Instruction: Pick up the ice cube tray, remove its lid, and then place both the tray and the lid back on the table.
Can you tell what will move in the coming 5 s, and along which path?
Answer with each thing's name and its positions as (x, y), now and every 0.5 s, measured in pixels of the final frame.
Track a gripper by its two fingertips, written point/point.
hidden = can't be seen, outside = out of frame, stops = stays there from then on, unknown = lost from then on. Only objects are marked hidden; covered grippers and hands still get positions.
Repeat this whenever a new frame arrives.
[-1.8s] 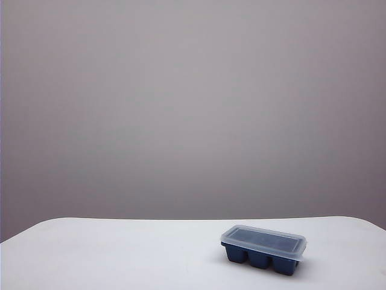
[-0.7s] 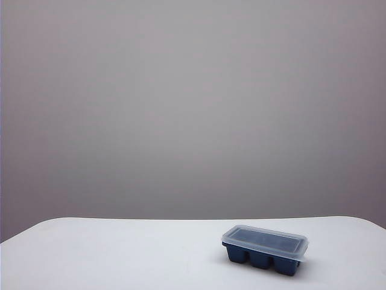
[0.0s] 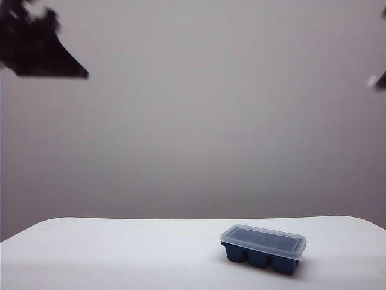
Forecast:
dark blue ice cube tray: (262, 253) (262, 253) (262, 253) (262, 252) (258, 252) (248, 243) (220, 172) (195, 146) (183, 140) (182, 136) (182, 134)
clear plastic lid: (264, 241) (264, 241) (264, 241) (263, 241) (259, 241) (249, 232) (221, 162) (196, 135) (185, 128) (184, 126) (185, 124)
robot's left gripper: (89, 78)/(91, 77) (132, 134)/(139, 133) (148, 137)/(158, 142) (148, 141)/(157, 146) (148, 143)/(157, 148) (148, 146)/(157, 150) (150, 145)/(162, 149) (159, 139)/(165, 139) (174, 147)/(183, 150) (174, 143)/(184, 144) (176, 142)/(182, 142)
robot's right gripper: (377, 85)/(379, 86) (315, 205)/(334, 227) (310, 222)/(329, 245) (292, 230)/(310, 251) (290, 236)/(302, 250) (287, 238)/(290, 241) (253, 162)/(255, 165) (226, 148)/(227, 152) (219, 139)/(220, 144) (218, 139)/(219, 143) (217, 132)/(221, 149)

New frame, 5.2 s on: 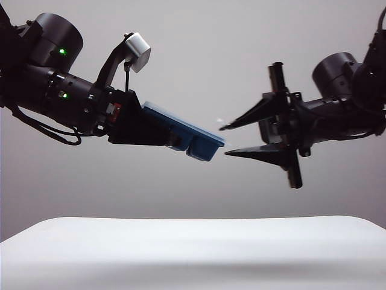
dark blue ice cube tray: (182, 134) (182, 133) (181, 135) (178, 135) (177, 136) (175, 148) (163, 159) (141, 168) (127, 210) (95, 247) (99, 249)
clear plastic lid: (185, 123) (185, 122) (183, 124) (181, 124) (187, 122) (211, 125) (237, 149) (265, 196) (275, 240) (283, 255) (283, 256)
robot's left gripper: (176, 142)/(182, 142) (175, 140)/(182, 142) (174, 141)/(181, 143) (173, 142)/(180, 144) (171, 140)/(179, 142) (169, 155)/(176, 156) (158, 174)/(165, 178) (139, 170)/(142, 172) (132, 215)/(135, 219) (125, 218)/(131, 231) (103, 176)/(117, 195)
robot's right gripper: (223, 129)/(228, 153) (227, 134)/(231, 154) (220, 135)/(223, 152) (222, 142)/(223, 146) (219, 129)/(220, 133) (233, 112)/(233, 115) (288, 116)/(289, 118) (305, 169)/(306, 171) (320, 227)/(322, 230) (322, 224)/(334, 243) (317, 197)/(326, 212)

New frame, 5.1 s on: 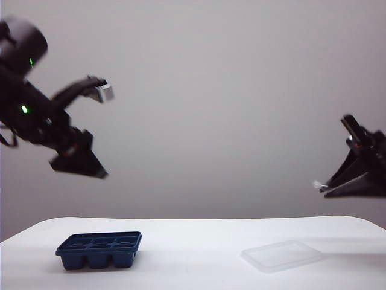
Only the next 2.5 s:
robot's left gripper: (90, 159)/(107, 178) (21, 112)/(45, 121) outside outside outside outside
robot's right gripper: (322, 191)/(326, 197) (344, 123)/(346, 124) outside outside outside outside

